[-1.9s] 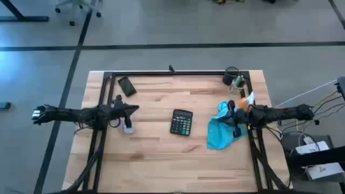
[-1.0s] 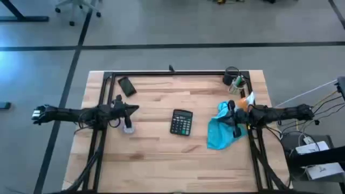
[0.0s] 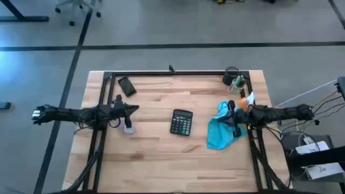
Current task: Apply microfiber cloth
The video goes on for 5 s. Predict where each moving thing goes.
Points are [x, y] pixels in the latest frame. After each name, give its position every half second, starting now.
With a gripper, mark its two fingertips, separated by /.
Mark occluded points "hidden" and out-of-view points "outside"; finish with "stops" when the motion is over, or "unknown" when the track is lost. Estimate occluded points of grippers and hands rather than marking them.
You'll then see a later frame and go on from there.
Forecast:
black calculator: [182, 122] [182, 122] [182, 122] [182, 122] [182, 122] [182, 122] [182, 123] [180, 119] [183, 99] [184, 94] [184, 93]
left gripper: [139, 106]/[139, 107] [139, 104]/[139, 106] [136, 98]/[137, 99] [132, 92]/[134, 94] [131, 92]/[134, 95] [130, 92]/[134, 96] [129, 92]/[134, 96] [129, 92]/[134, 96] [128, 91]/[134, 95] [125, 88]/[134, 91] [124, 89]/[133, 90]
right gripper: [217, 120]/[217, 119] [218, 117]/[218, 115] [216, 107]/[216, 106] [205, 111]/[205, 109] [193, 110]/[193, 105] [188, 113]/[184, 109] [186, 116]/[180, 113] [183, 111]/[180, 109] [188, 91]/[184, 89] [190, 87]/[185, 84] [190, 94]/[183, 90]

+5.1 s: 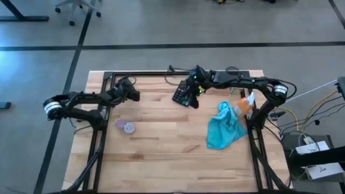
black smartphone: [127, 87] [146, 101] [154, 123] [156, 127] stops
left gripper: [123, 89]/[133, 89] [143, 101]/[148, 104] [153, 122]/[154, 126] [161, 126]/[162, 132] [171, 126]/[172, 134] [174, 127]/[175, 136] [171, 129]/[172, 138] [170, 139]/[171, 148] [169, 145]/[170, 153] stops
right gripper: [189, 95]/[182, 92] [181, 112]/[180, 106] [178, 130]/[177, 124] [188, 128]/[186, 122] [208, 116]/[205, 111] [222, 104]/[218, 98] [230, 91]/[227, 85] [235, 88]/[233, 83] [238, 87]/[236, 82] [240, 90]/[238, 84] [241, 91]/[239, 85]

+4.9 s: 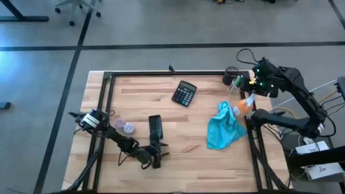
orange spray bottle: [244, 107] [244, 107] [244, 107] [244, 107] [244, 107] [244, 107] [244, 107] [242, 107] [240, 108] [237, 108] [237, 109]
right gripper: [240, 90]/[238, 84] [248, 96]/[245, 91] [253, 94]/[251, 85] [255, 95]/[251, 87] [256, 98]/[252, 91] [256, 101]/[253, 95] [252, 104]/[249, 98] [249, 106]/[246, 99] [247, 106]/[244, 99] [246, 105]/[244, 98] [251, 101]/[249, 95]

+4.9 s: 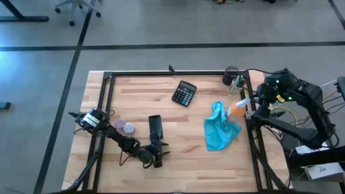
orange spray bottle: [237, 109] [237, 109] [236, 109] [234, 109] [232, 105] [229, 104] [214, 113] [191, 129] stops
right gripper: [251, 102]/[249, 96] [252, 96]/[250, 91] [246, 101]/[245, 94] [241, 106]/[241, 98] [243, 101]/[244, 96] [242, 98]/[243, 94] [234, 96]/[235, 92] [224, 98]/[224, 95] [207, 117]/[206, 112] [190, 134]/[188, 126] [176, 143]/[172, 133]

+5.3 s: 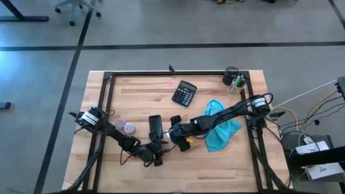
orange spray bottle: [190, 129] [190, 129] [190, 129] [189, 128] [187, 130] [184, 131] stops
left gripper: [169, 143]/[170, 149] [169, 143]/[170, 149] [169, 143]/[170, 149] [168, 143]/[168, 149] [166, 142]/[167, 148] [166, 141]/[166, 147] [165, 140]/[165, 146] [165, 141]/[165, 148] [164, 141]/[165, 148] [160, 139]/[162, 145] [153, 134]/[156, 140]
right gripper: [170, 142]/[165, 133] [171, 141]/[168, 133] [171, 138]/[169, 131] [176, 132]/[176, 126] [180, 130]/[183, 124] [182, 130]/[186, 123] [182, 129]/[186, 121] [181, 130]/[186, 121] [178, 128]/[184, 120] [185, 124]/[189, 115] [201, 120]/[203, 109]

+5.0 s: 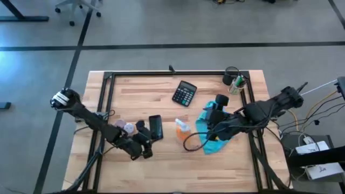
black smartphone: [156, 127] [156, 127] [156, 127] [156, 127] [156, 127] [159, 142] [159, 147] stops
orange spray bottle: [183, 133] [183, 133] [183, 133] [183, 133] [181, 132] [178, 131] [178, 130] [178, 130] [177, 125] stops
left gripper: [153, 134]/[156, 140] [149, 128]/[151, 135] [157, 133]/[158, 140] [154, 124]/[161, 127] [151, 123]/[158, 124] [155, 137]/[161, 137] [152, 147]/[153, 155] [151, 143]/[150, 150] [153, 147]/[151, 152] [154, 145]/[152, 150] [154, 143]/[153, 149]
right gripper: [201, 120]/[203, 109] [203, 133]/[204, 124] [198, 144]/[199, 135] [191, 159]/[191, 151] [183, 155]/[183, 148] [181, 157]/[181, 149] [176, 164]/[175, 157] [169, 160]/[169, 154] [168, 155]/[167, 148] [167, 153]/[167, 147] [165, 153]/[164, 147]

